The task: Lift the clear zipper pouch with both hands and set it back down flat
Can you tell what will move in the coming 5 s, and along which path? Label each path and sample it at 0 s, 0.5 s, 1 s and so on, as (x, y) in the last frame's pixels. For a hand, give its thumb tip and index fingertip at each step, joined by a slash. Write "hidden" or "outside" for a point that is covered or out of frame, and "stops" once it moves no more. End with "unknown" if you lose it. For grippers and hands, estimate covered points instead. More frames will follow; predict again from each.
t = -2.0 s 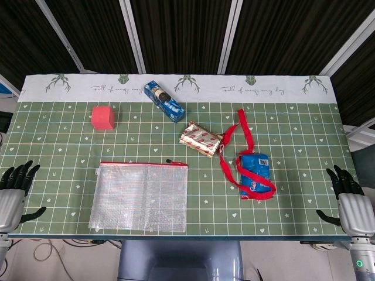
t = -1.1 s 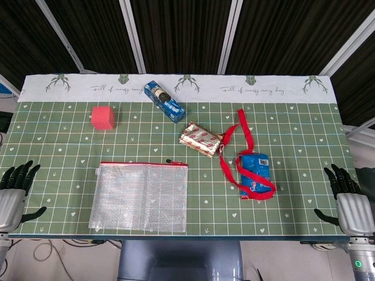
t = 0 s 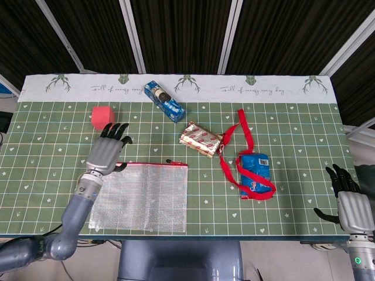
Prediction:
clear mesh pouch with red zipper: (140, 197) (140, 197) (140, 197) (140, 197) (140, 197) (140, 197) (140, 198) (142, 195) (149, 188) (162, 182) (168, 180)
left robot hand: (127, 164)/(131, 143) (151, 160)/(155, 146) (170, 162)/(169, 150) (171, 162)/(170, 153) (169, 162)/(171, 156) (169, 162)/(170, 157) (169, 161)/(171, 158) (176, 156)/(178, 151) (190, 147)/(193, 139) (202, 142)/(206, 135) (209, 138)/(211, 132)
right robot hand: (314, 208)/(326, 167) (315, 208)/(328, 167) (315, 208)/(329, 167) (315, 208)/(329, 167) (316, 208)/(330, 167) (316, 208)/(330, 167) (315, 209)/(329, 168) (308, 207)/(323, 166) (293, 201)/(311, 162) (252, 174)/(260, 148) (217, 164)/(221, 149)

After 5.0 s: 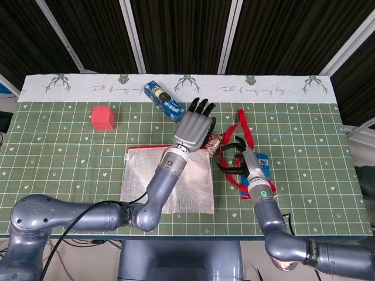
clear mesh pouch with red zipper: (168, 180) (170, 179) (171, 179) (171, 179) (171, 179) (171, 179) (173, 178) (178, 176) (181, 175) (185, 173) (187, 167)
left robot hand: (209, 138)/(211, 132) (210, 138)/(213, 132) (211, 138)/(214, 133) (211, 138)/(214, 132) (211, 137)/(213, 132) (210, 137)/(213, 132) (203, 137)/(205, 132) (188, 136)/(190, 132) (181, 138)/(182, 134) (175, 139)/(177, 134) (162, 135)/(164, 130)
right robot hand: (217, 164)/(221, 149) (212, 159)/(215, 149) (208, 156)/(211, 149) (206, 155)/(209, 149) (205, 153)/(207, 149) (205, 153)/(207, 149) (206, 151)/(207, 148) (207, 149)/(209, 145) (208, 145)/(209, 142) (209, 142)/(211, 138) (217, 136)/(219, 132)

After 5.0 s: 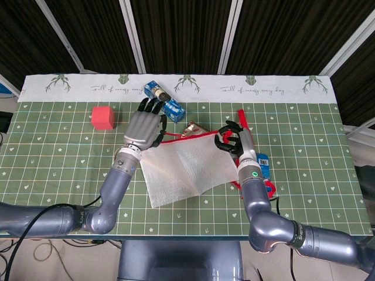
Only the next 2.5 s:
clear mesh pouch with red zipper: (187, 167) (180, 152) (181, 146) (185, 143) stops
left robot hand: (162, 135)/(164, 130) (141, 128)/(142, 124) (122, 124)/(122, 119) (107, 123)/(108, 113) (100, 134)/(101, 112) (90, 157)/(91, 120)
right robot hand: (217, 136)/(219, 132) (224, 133)/(226, 129) (233, 131)/(236, 127) (237, 132)/(241, 125) (240, 142)/(247, 125) (252, 161)/(264, 125)

